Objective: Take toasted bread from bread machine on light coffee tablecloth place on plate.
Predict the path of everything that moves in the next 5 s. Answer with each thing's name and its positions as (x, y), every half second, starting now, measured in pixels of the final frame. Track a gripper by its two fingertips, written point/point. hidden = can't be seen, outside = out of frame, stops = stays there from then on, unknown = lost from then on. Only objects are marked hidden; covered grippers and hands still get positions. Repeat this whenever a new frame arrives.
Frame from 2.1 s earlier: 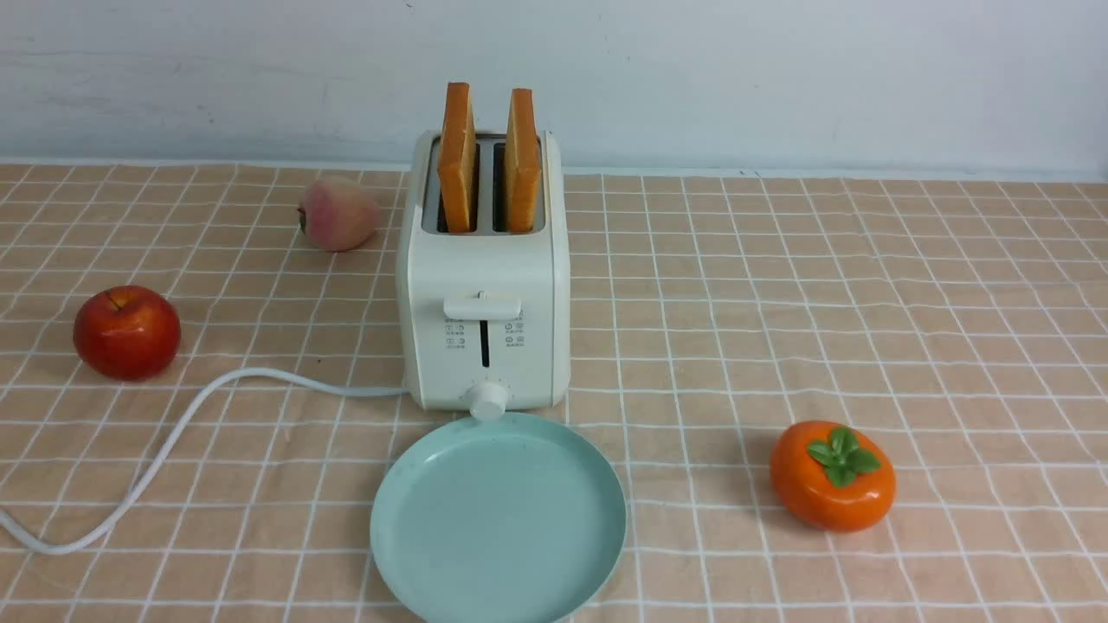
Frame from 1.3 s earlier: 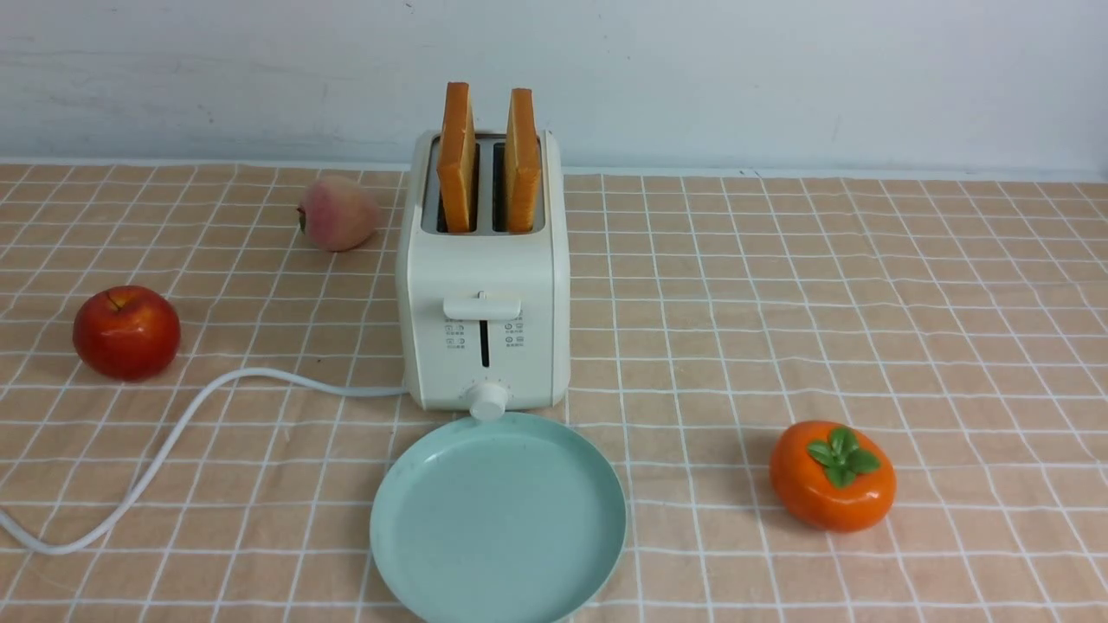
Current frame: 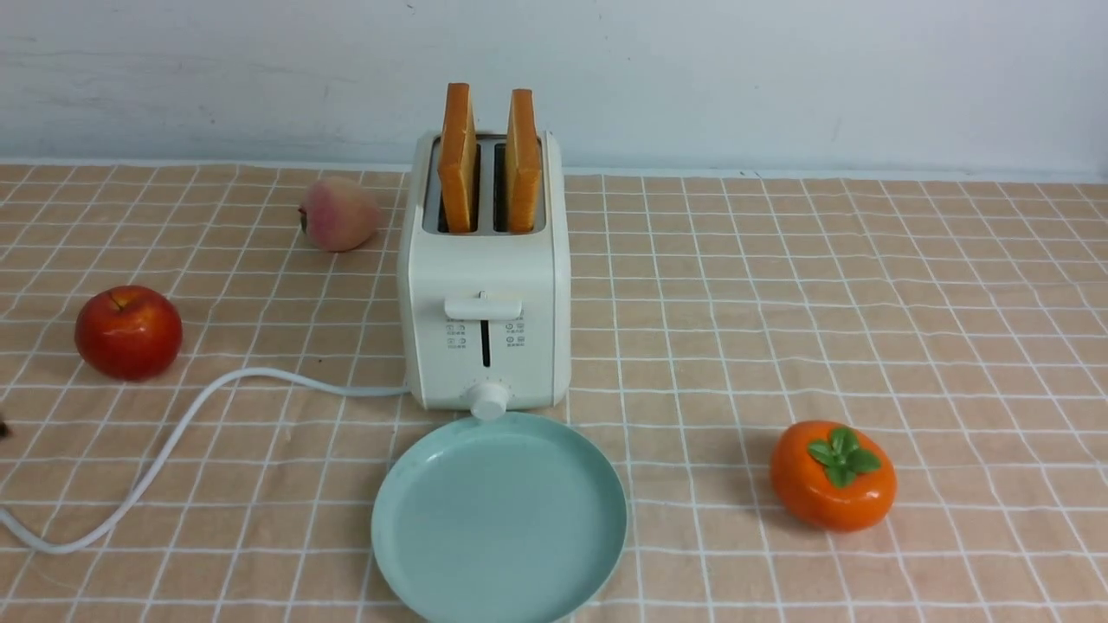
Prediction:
slice of toast: (457, 171) (457, 171) (457, 171) (451, 156) (447, 186) (467, 318) (489, 471) (493, 510) (493, 521) stops
slice of toast: (521, 171) (521, 171) (521, 171) (521, 171) (521, 171) (521, 171) (521, 171) (521, 171) (521, 171) (544, 145) (623, 95)
robot's left gripper: outside (256, 349)/(256, 349) (416, 135)/(438, 134) (455, 169)/(469, 168) (355, 36)/(375, 33) (491, 436)/(505, 432) (462, 502)/(505, 496) (240, 504)/(267, 505) outside outside outside
robot's right gripper: outside (1103, 497)/(1105, 497) (1080, 463)/(1082, 463) (1079, 447)/(1082, 447) (1084, 449)/(1089, 449) (1084, 459)/(1090, 460) (1083, 461)/(1091, 461) (929, 302)/(952, 305) (571, 198)/(644, 191) (510, 172)/(544, 171) outside

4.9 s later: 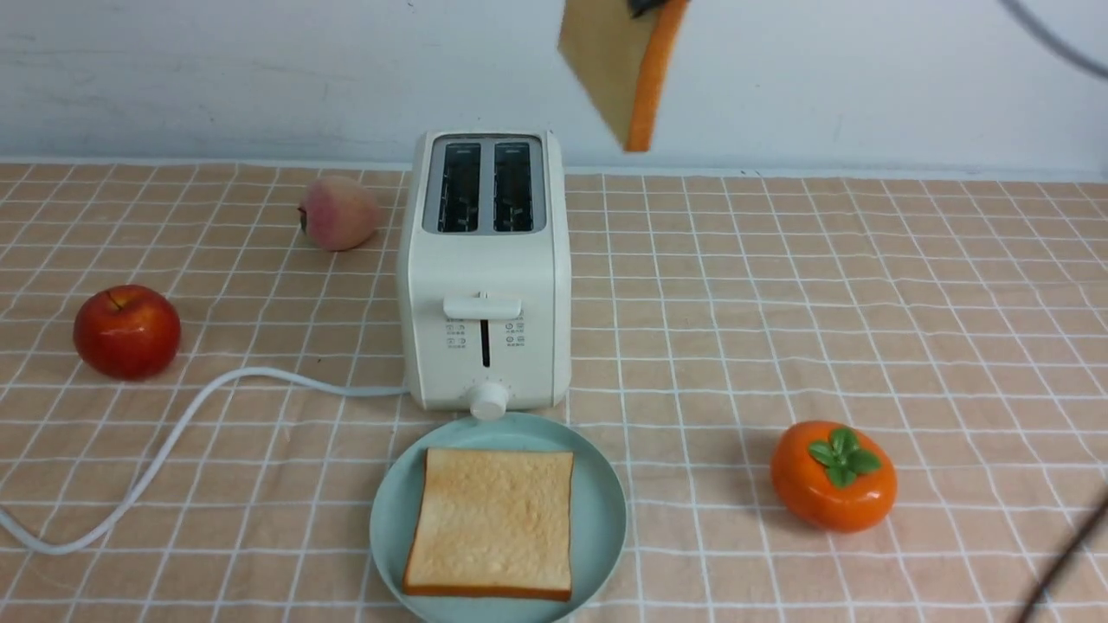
slice of toast: (623, 38) (621, 322) (492, 505) (498, 508) (510, 516) stops
robot's left gripper: outside outside outside outside (2, 502)/(2, 502) (6, 452)/(6, 452) (5, 449)/(7, 449) (1, 461)/(5, 461) outside outside outside
robot's right gripper: outside (641, 266)/(658, 261) (499, 473)/(515, 472) (587, 372)/(658, 359) outside outside outside outside outside outside outside

